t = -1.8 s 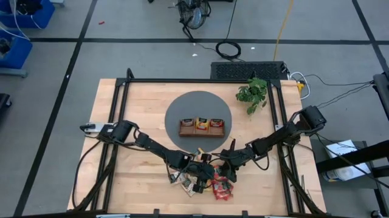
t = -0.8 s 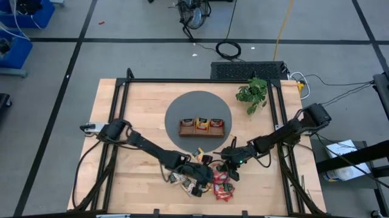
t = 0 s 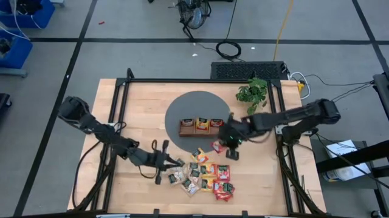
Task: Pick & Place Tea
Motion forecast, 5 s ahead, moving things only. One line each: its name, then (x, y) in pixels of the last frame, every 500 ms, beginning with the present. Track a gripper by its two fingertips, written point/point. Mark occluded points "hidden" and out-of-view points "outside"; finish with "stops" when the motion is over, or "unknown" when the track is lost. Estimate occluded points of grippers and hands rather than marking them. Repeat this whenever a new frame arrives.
red tea packet: (218, 146) (215, 132) (216, 125) stops
robot's left gripper: (182, 166)/(182, 167) (179, 165)/(179, 167) (180, 165)/(179, 167) (179, 165)/(179, 167) (179, 165)/(179, 167) (179, 165)/(179, 167) (179, 165)/(179, 167) (179, 165)/(179, 167) (180, 163)/(180, 165) (196, 171)/(196, 173) (195, 159)/(195, 160)
robot's right gripper: (224, 144)/(224, 144) (220, 130)/(220, 130) (221, 119)/(221, 119) (221, 119)/(221, 119) (220, 122)/(220, 122) (219, 124)/(219, 124) (215, 125)/(215, 125) (216, 121)/(215, 118) (203, 155)/(203, 155) (206, 156)/(206, 156) (205, 160)/(205, 160)

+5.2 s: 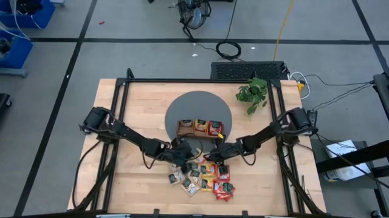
robot's right gripper: (205, 160)/(205, 160) (204, 160)/(204, 160) (201, 159)/(201, 159) (200, 157)/(200, 157) (202, 156)/(202, 156) (202, 156)/(202, 156) (202, 156)/(202, 156) (200, 157)/(200, 155) (203, 162)/(203, 155) (202, 160)/(201, 153) (200, 158)/(199, 153)

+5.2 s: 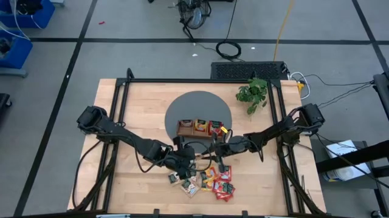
yellow tea packet: (199, 157) (198, 156) (198, 155) (199, 155) (200, 156) (200, 159) (200, 161) (201, 161) (202, 162) (202, 152) (202, 137)
robot's left gripper: (195, 156)/(195, 156) (196, 155)/(196, 156) (191, 151)/(192, 159) (196, 149)/(197, 155) (198, 158)/(198, 159) (197, 156)/(197, 156) (194, 154)/(194, 154) (195, 153)/(195, 153) (196, 152)/(196, 152) (190, 151)/(191, 154) (177, 162)/(177, 164)
robot's right gripper: (200, 157)/(199, 155) (199, 153)/(199, 153) (203, 150)/(203, 150) (205, 154)/(205, 154) (204, 154)/(204, 154) (205, 157)/(205, 155) (205, 156)/(203, 147) (200, 158)/(199, 150) (199, 155)/(199, 154) (198, 150)/(198, 150) (200, 136)/(200, 136)

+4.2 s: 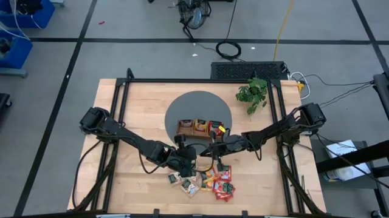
yellow tea packet: (202, 162) (202, 146) (201, 130) (201, 125) stops
robot's left gripper: (196, 152)/(196, 152) (185, 150)/(186, 155) (178, 166)/(178, 166) (180, 165)/(180, 165) (179, 165)/(179, 166) (179, 166)/(179, 166) (180, 165)/(180, 166) (182, 173)/(183, 173) (185, 181)/(185, 182) (192, 180)/(192, 180) (193, 176)/(193, 176)
robot's right gripper: (198, 154)/(198, 154) (198, 147)/(198, 147) (201, 127)/(201, 127) (200, 123)/(200, 123) (200, 124)/(200, 124) (200, 124)/(200, 121) (201, 124)/(202, 120) (209, 166)/(209, 166) (202, 171)/(202, 170) (200, 175)/(199, 171) (200, 173)/(199, 169)

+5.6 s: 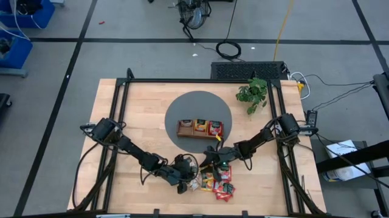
beige tea packet: (195, 171) (196, 170) (197, 170) (198, 170) (190, 146) (186, 129) (185, 125) stops
beige tea packet: (193, 165) (194, 165) (196, 164) (199, 162) (201, 158) stops
robot's left gripper: (193, 175)/(194, 175) (194, 174)/(194, 174) (194, 173)/(195, 174) (193, 180)/(193, 182) (174, 188)/(174, 190) (171, 186)/(171, 188) (174, 179)/(174, 181) (176, 177)/(176, 179) (177, 178)/(177, 180) (195, 177)/(195, 178) (215, 180)/(215, 181)
robot's right gripper: (199, 171)/(199, 168) (201, 170)/(201, 167) (200, 169)/(200, 169) (200, 166)/(200, 166) (191, 145)/(191, 145) (187, 122)/(187, 122) (187, 119)/(187, 119) (188, 116)/(188, 112) (218, 146)/(218, 145) (231, 159)/(231, 159) (224, 165)/(224, 165)

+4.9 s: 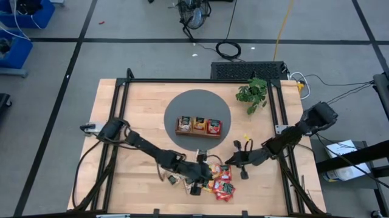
robot's left gripper: (213, 179)/(213, 180) (212, 175)/(212, 176) (210, 175)/(210, 176) (215, 169)/(215, 169) (203, 165)/(203, 166) (205, 169)/(205, 170) (201, 175)/(201, 177) (204, 175)/(204, 176) (205, 178)/(205, 179) (216, 176)/(215, 177) (219, 174)/(219, 174)
robot's right gripper: (224, 164)/(224, 164) (225, 166)/(225, 166) (224, 166)/(224, 166) (225, 164)/(225, 164) (225, 164)/(225, 164) (221, 163)/(221, 163) (213, 166)/(213, 166) (205, 168)/(205, 168) (211, 177)/(211, 176) (215, 171)/(215, 167) (224, 164)/(224, 161)

